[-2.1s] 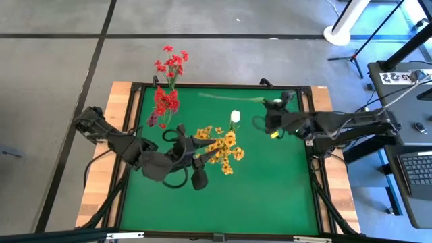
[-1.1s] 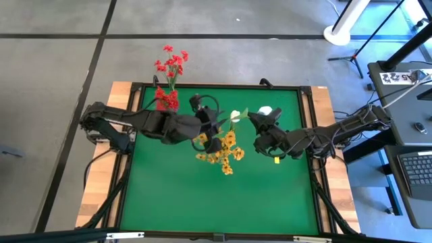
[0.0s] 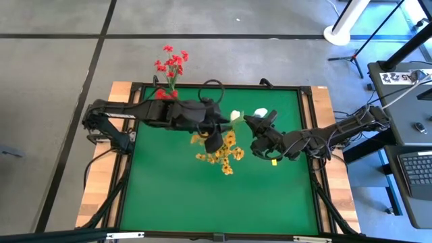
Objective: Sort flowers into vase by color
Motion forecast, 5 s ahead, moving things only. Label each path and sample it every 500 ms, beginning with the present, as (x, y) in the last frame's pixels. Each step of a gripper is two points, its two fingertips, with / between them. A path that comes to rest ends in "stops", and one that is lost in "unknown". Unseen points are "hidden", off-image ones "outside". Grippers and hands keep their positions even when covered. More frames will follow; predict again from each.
white tulip: (229, 127) (227, 125) (226, 124) (226, 124) (225, 117) (226, 119) (231, 131) (238, 139) (243, 141) (246, 140) (265, 135)
robot's left gripper: (229, 121)/(231, 127) (229, 121)/(231, 126) (230, 120)/(232, 123) (230, 122)/(230, 122) (229, 117)/(229, 117) (216, 104)/(216, 105) (226, 138)/(226, 138) (235, 140)/(235, 140) (240, 143)/(240, 143) (238, 146)/(238, 149) (206, 139)/(207, 142)
robot's right gripper: (244, 117)/(244, 117) (244, 117)/(244, 117) (244, 117)/(244, 117) (244, 117)/(244, 117) (245, 125)/(248, 119) (259, 129)/(269, 115) (262, 158)/(260, 139) (248, 154)/(245, 136) (243, 148)/(242, 140) (243, 141)/(242, 140) (262, 133)/(262, 132)

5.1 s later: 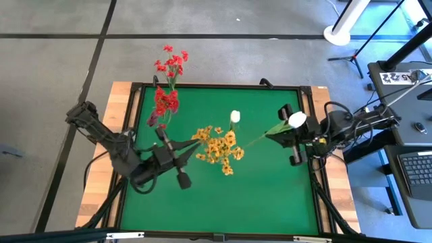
white tulip: (270, 134) (273, 140) (258, 133) (250, 133) (248, 136) (236, 144) (236, 148) (241, 150) stops
white tulip: (232, 128) (232, 128) (232, 128) (232, 128) (232, 128) (235, 130) (241, 132) (244, 133) stops
yellow flower bunch: (219, 148) (219, 148) (219, 148) (218, 148) (217, 148) (216, 142) (220, 138) (223, 138) stops
robot's left gripper: (200, 140)/(201, 142) (192, 144)/(193, 147) (188, 141)/(190, 143) (187, 143)/(188, 145) (187, 147)/(188, 149) (187, 149)/(189, 150) (188, 149)/(189, 150) (188, 149)/(189, 151) (188, 150)/(189, 152) (180, 138)/(180, 138) (179, 129)/(179, 129)
robot's right gripper: (266, 135)/(266, 135) (269, 142)/(269, 142) (247, 139)/(247, 139) (244, 134)/(244, 134) (243, 138)/(243, 138) (230, 148)/(230, 148) (235, 149)/(234, 144) (244, 154)/(242, 135) (254, 153)/(250, 132) (275, 139)/(273, 130) (283, 127)/(283, 126)

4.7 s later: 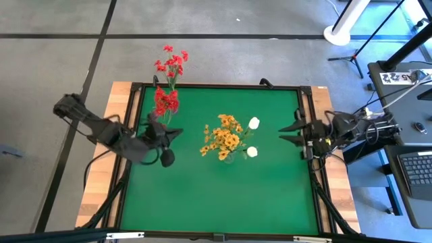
robot's left gripper: (183, 132)/(183, 132) (178, 137)/(178, 137) (175, 141)/(175, 141) (159, 134)/(159, 134) (167, 142)/(167, 142) (167, 142)/(167, 142) (167, 137)/(167, 137) stops
robot's right gripper: (279, 137)/(278, 132) (284, 130)/(284, 130) (281, 130)/(281, 130) (284, 127)/(284, 127) (275, 135)/(275, 135) stops

